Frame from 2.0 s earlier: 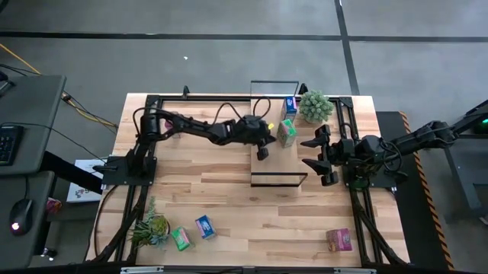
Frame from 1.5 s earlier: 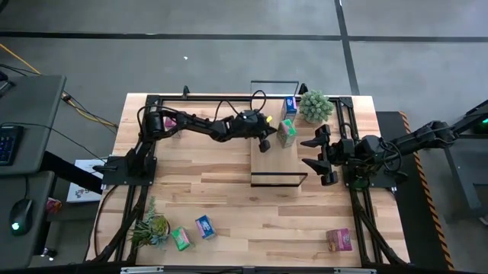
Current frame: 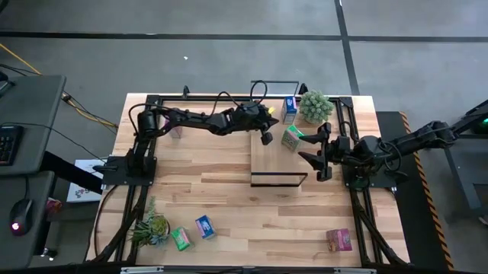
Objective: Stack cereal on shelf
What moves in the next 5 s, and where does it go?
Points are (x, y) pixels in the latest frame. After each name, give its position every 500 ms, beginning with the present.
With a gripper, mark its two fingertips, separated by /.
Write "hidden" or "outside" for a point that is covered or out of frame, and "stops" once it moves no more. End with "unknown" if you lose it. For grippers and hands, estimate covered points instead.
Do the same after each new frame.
robot's left gripper: (278, 121)/(278, 121) (270, 114)/(270, 114) (260, 114)/(260, 114) (263, 122)/(263, 122) (264, 123)/(264, 123) (259, 118)/(259, 118) (254, 118)/(254, 118) (255, 122)/(255, 122) (259, 126)/(259, 126) (273, 140)/(273, 140) (280, 141)/(280, 141)
robot's right gripper: (299, 152)/(300, 138) (298, 146)/(300, 132) (309, 119)/(320, 113) (321, 114)/(326, 112) (320, 114)/(320, 114) (320, 117)/(320, 117) (320, 124)/(320, 124) (318, 127)/(318, 127) (312, 132)/(312, 132) (305, 137)/(305, 137) (303, 139)/(303, 139)

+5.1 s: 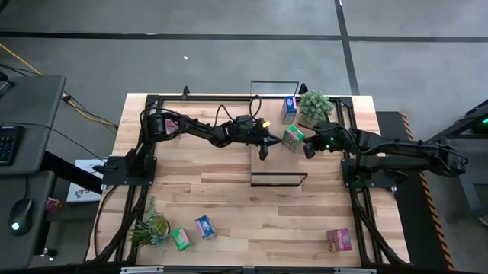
robot's left gripper: (281, 141)/(281, 141) (283, 137)/(283, 137) (282, 131)/(282, 131) (282, 132)/(282, 132) (281, 132)/(281, 132) (282, 136)/(282, 136) (283, 136)/(283, 136) (277, 125)/(277, 125) (262, 125)/(262, 125) (247, 119)/(247, 119) (247, 119)/(247, 119)
robot's right gripper: (302, 140)/(302, 140) (299, 143)/(299, 143) (298, 143)/(298, 143) (296, 142)/(296, 142) (296, 143)/(296, 143) (296, 143)/(296, 143) (296, 144)/(296, 144) (302, 143)/(302, 143) (313, 132)/(313, 132) (312, 128)/(312, 128) (310, 130)/(310, 130)

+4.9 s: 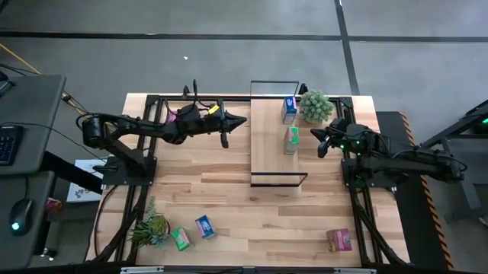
pink cereal box: (173, 125) (173, 125) (173, 125) (173, 125) (174, 125) (174, 125) (175, 125) (179, 119) (214, 129) (256, 149) (277, 158)
robot's left gripper: (247, 119)/(247, 119) (244, 113)/(244, 113) (214, 97)/(222, 109) (170, 107)/(185, 114) (162, 113)/(178, 118) (165, 117)/(179, 120) (166, 118)/(179, 121) (174, 118)/(180, 120) (208, 117)/(212, 122) (262, 156)/(262, 164) (280, 153)/(279, 160)

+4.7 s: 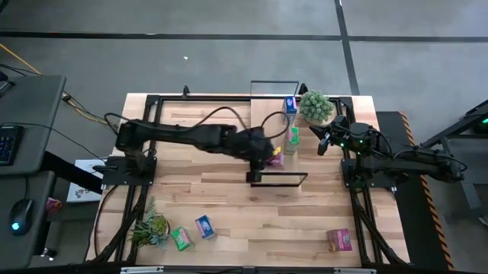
pink cereal box: (274, 158) (280, 159) (286, 160) stops
robot's left gripper: (272, 154)/(272, 162) (282, 158)/(281, 166) (286, 161)/(285, 168) (287, 157)/(285, 169) (284, 150)/(283, 162) (273, 154)/(273, 159) (264, 159)/(264, 159) (265, 167)/(265, 167) (268, 166)/(268, 166) (273, 171)/(273, 171) (276, 159)/(276, 159)

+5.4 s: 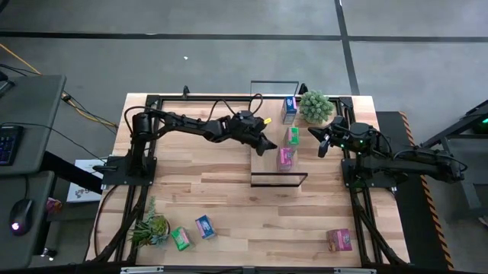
robot's left gripper: (276, 147)/(276, 148) (275, 163)/(275, 163) (276, 160)/(276, 160) (279, 162)/(279, 162) (277, 162)/(277, 162) (273, 140)/(273, 140) (260, 121)/(260, 121) (246, 120)/(246, 120) (246, 118)/(246, 118) (245, 112)/(245, 112) (244, 109)/(244, 109)

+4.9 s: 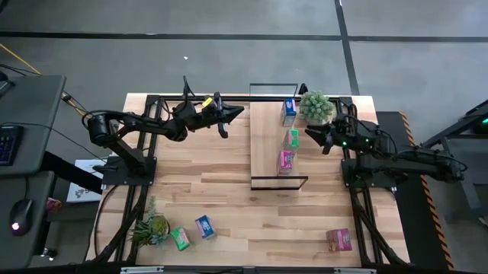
robot's left gripper: (244, 108)/(244, 108) (247, 120)/(247, 120) stops
robot's right gripper: (305, 130)/(307, 126) (303, 141)/(302, 139) (300, 163)/(304, 159) (332, 208)/(340, 204) (349, 233)/(358, 230) (337, 238)/(352, 234) (335, 241)/(350, 237) stops

